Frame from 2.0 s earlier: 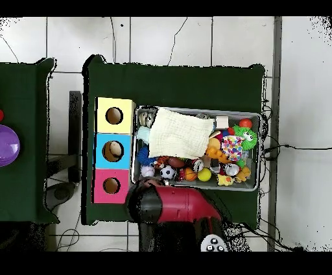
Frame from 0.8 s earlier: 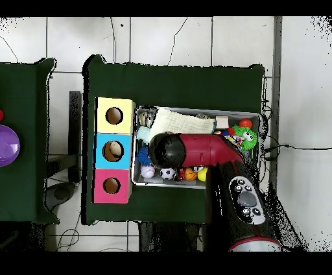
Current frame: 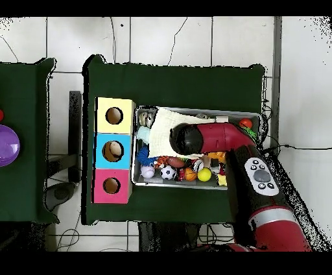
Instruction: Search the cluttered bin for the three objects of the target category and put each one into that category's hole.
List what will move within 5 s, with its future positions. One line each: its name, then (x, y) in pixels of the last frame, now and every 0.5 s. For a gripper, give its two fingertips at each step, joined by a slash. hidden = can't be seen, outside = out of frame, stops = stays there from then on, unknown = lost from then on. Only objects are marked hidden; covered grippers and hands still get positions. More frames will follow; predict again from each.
cream cloth: (179, 135) (179, 135) (179, 135) (179, 135) (177, 135) (177, 135) (178, 136) (188, 142) (206, 148) (212, 149) (209, 150)
gripper: (180, 131)/(189, 129) (177, 133)/(186, 131) (176, 133)/(186, 130) (175, 131)/(184, 129) (178, 129)/(178, 129) (178, 129)/(178, 129) (181, 133)/(181, 133) (194, 144)/(194, 144) (207, 146)/(207, 146) (215, 149)/(215, 149) (208, 151)/(208, 151)

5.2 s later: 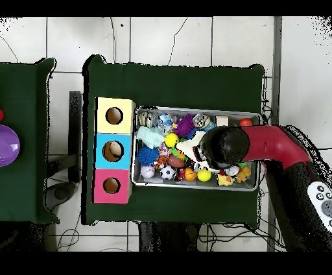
gripper: (201, 152)/(208, 148) (194, 148)/(203, 143) (180, 141)/(189, 135) (155, 124)/(163, 118) (144, 116)/(152, 110) (146, 115)/(155, 109) (155, 115)/(163, 109) (158, 119)/(166, 113) (157, 124)/(165, 118) (160, 126)/(168, 120) (164, 123)/(166, 121)

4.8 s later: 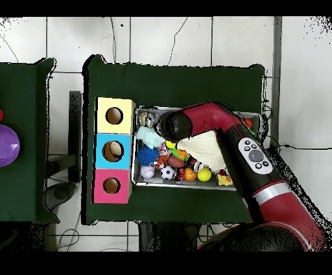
gripper: (161, 126)/(169, 120) (166, 122)/(166, 122) (165, 123)/(165, 123) (166, 124)/(166, 124) (170, 128)/(170, 128) (169, 130)/(173, 127) (161, 131)/(169, 125) (149, 127)/(155, 119) (140, 123)/(144, 114) (143, 122)/(147, 112) (151, 122)/(156, 113)

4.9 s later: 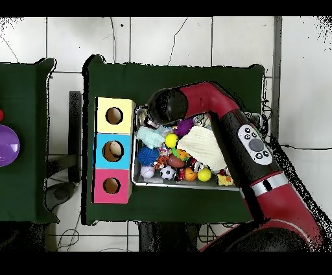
gripper: (150, 122)/(154, 112) (152, 124)/(156, 114) (156, 125)/(159, 116) (159, 125)/(162, 116) (162, 125)/(165, 116) (164, 126)/(168, 117) (164, 127)/(168, 118) (164, 131)/(168, 123) (165, 137)/(169, 128) stops

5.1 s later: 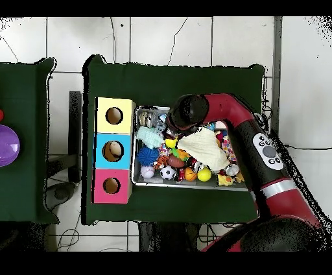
gripper: (166, 136)/(170, 127) (160, 131)/(164, 123) (151, 131)/(155, 123) (151, 131)/(155, 123) (151, 132)/(155, 123) (153, 132)/(156, 122) (155, 130)/(157, 120) (156, 129)/(157, 119) (155, 127)/(156, 117) (157, 122)/(157, 121) (157, 122)/(157, 122)

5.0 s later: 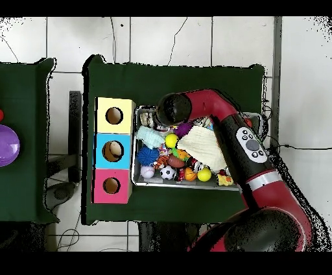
gripper: (157, 122)/(157, 122) (160, 119)/(160, 119) (162, 116)/(162, 116) (163, 116)/(163, 116) (163, 116)/(163, 116) (163, 119)/(163, 119) (162, 117)/(162, 117) (162, 116)/(162, 114) (162, 120)/(162, 111) (162, 121)/(163, 111) (164, 123)/(165, 114)

